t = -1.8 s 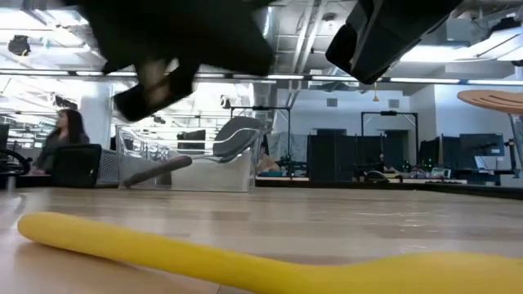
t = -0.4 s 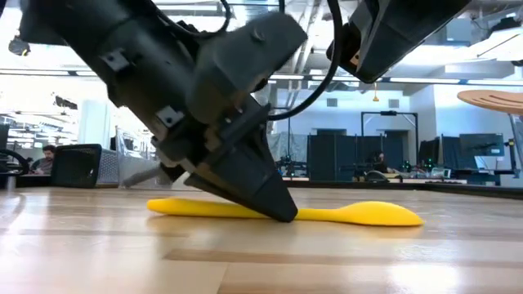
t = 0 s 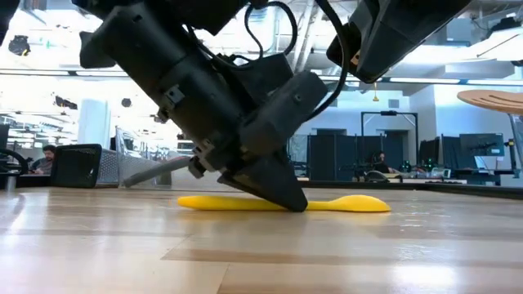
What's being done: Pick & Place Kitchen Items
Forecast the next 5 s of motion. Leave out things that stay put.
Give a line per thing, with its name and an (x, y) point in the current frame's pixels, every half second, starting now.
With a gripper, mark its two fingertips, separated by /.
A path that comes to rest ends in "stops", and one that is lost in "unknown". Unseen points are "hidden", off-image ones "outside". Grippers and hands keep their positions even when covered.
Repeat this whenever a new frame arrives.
yellow silicone spoon: (286, 203) (278, 202) (278, 202) (278, 202) (278, 202) (278, 202) (278, 202) (278, 202) (291, 205) (301, 208) (301, 208)
robot's left gripper: (290, 221)/(290, 221) (270, 130)/(270, 129) (205, 137)/(205, 137) (198, 149)/(198, 149) (181, 180)/(181, 180) (191, 172)/(191, 172) (188, 169)/(188, 169) (189, 181)/(189, 181) (191, 202)/(191, 202) (188, 205)/(188, 205) (204, 179)/(204, 179)
robot's right gripper: (365, 73)/(365, 73) (392, 82)/(392, 82) (345, 84)/(345, 84) (335, 141)/(335, 141) (322, 138)/(322, 138) stops

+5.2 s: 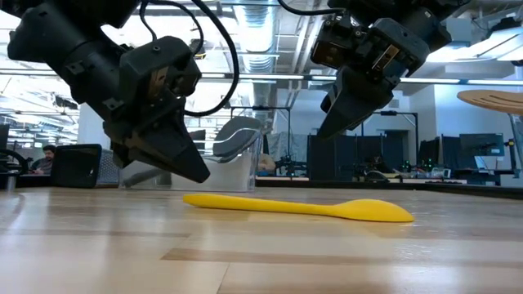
yellow silicone spoon: (301, 208) (297, 200) (297, 188) (298, 188) (299, 188) (299, 187) (300, 187) (299, 187) (296, 188) (300, 171) (317, 122)
robot's left gripper: (206, 179)/(206, 179) (191, 194)/(192, 194) (191, 199)/(191, 199) (191, 199)/(191, 199) (192, 199)/(192, 199) (191, 200)/(191, 200) (191, 200)/(191, 200) (191, 200)/(191, 200) (191, 200)/(191, 200) (193, 195)/(193, 195) (218, 56)/(218, 56)
robot's right gripper: (319, 136)/(319, 136) (319, 136)/(319, 136) (319, 134)/(319, 134) (322, 131)/(317, 140) (304, 153)/(300, 159) (314, 193)/(307, 197) (304, 162)/(299, 170) (314, 185)/(309, 190) (307, 207)/(304, 208) (306, 208)/(305, 208) (318, 145)/(318, 146)

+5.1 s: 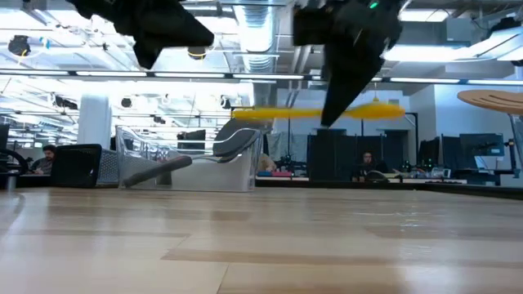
yellow silicone spoon: (320, 112) (406, 69) (478, 60) (515, 61) (516, 66) hidden hidden hidden hidden hidden hidden
robot's left gripper: (215, 43)/(215, 43) (201, 63)/(201, 63) (205, 60)/(205, 60) (220, 54)/(220, 54) (221, 59)/(221, 59) (221, 59)/(221, 59) (222, 59)/(222, 59) (223, 58)/(223, 58) (228, 53)/(228, 53) (224, 40)/(224, 40) (216, 27)/(216, 26)
robot's right gripper: (323, 126)/(323, 126) (398, 81)/(399, 82) (497, 80)/(498, 81) outside outside outside outside outside outside (456, 37)/(442, 49) (348, 38)/(344, 47)

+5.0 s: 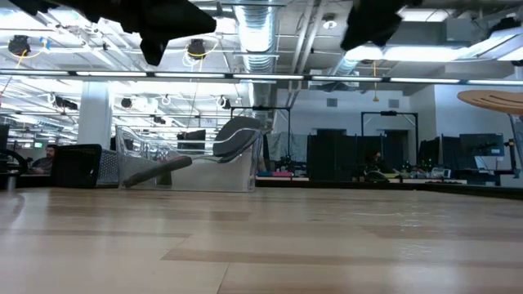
robot's left gripper: (216, 27)/(216, 26) (197, 57)/(197, 57) (177, 95)/(177, 95) (172, 97)/(172, 97) (122, 80)/(122, 79) outside outside outside outside outside outside
robot's right gripper: (348, 38)/(344, 47) (318, 12)/(317, 26) (319, 55)/(321, 64) outside outside outside (501, 37)/(501, 37) (459, 40)/(459, 40) (430, 58)/(430, 58) (422, 67)/(422, 67) (422, 67)/(422, 67)

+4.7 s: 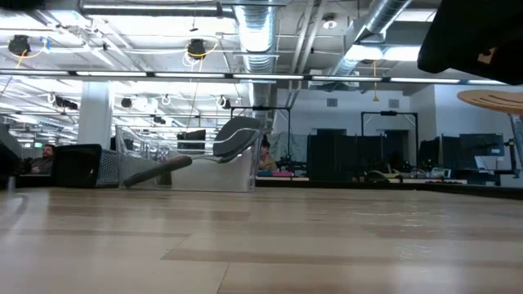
brown wooden spoon: hidden (266, 276) (341, 271) (360, 270) (360, 270) (360, 270) (361, 264) (364, 255) (367, 245) (342, 229) (311, 211)
robot's left gripper: outside outside (234, 250)/(234, 250) (220, 193)/(220, 193) (167, 229)/(166, 229) (166, 230)/(166, 230) (167, 229)/(166, 229) (169, 227)/(169, 226) (170, 226)/(169, 226) (162, 228)/(161, 228) (150, 157)/(150, 157)
robot's right gripper: (423, 67)/(423, 67) (422, 67)/(422, 67) (429, 65)/(429, 65) outside outside outside outside outside outside (376, 255)/(376, 255) (355, 243)/(355, 243)

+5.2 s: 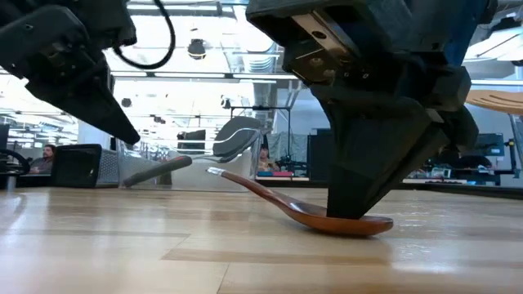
brown wooden spoon: (302, 209) (292, 208) (287, 207) (284, 207) (283, 207) (279, 208) (278, 209) (283, 210) (287, 193) (288, 146) (281, 84)
robot's left gripper: (140, 142)/(140, 142) (145, 115)/(145, 115) (188, 144)/(188, 144) (220, 135)/(220, 135) (224, 133)/(216, 137) (217, 184)/(194, 196) (216, 190)/(201, 199) (209, 194)/(203, 198) (204, 197)/(201, 198) (205, 195)/(204, 196) (206, 195)/(206, 195)
robot's right gripper: (339, 232)/(339, 232) (327, 229)/(327, 229) (320, 228)/(320, 228) (315, 227)/(315, 227) (313, 227)/(313, 227) (311, 227)/(311, 227) (310, 227)/(310, 227) (312, 227)/(312, 227) (314, 228)/(314, 228) (293, 119)/(293, 119) outside

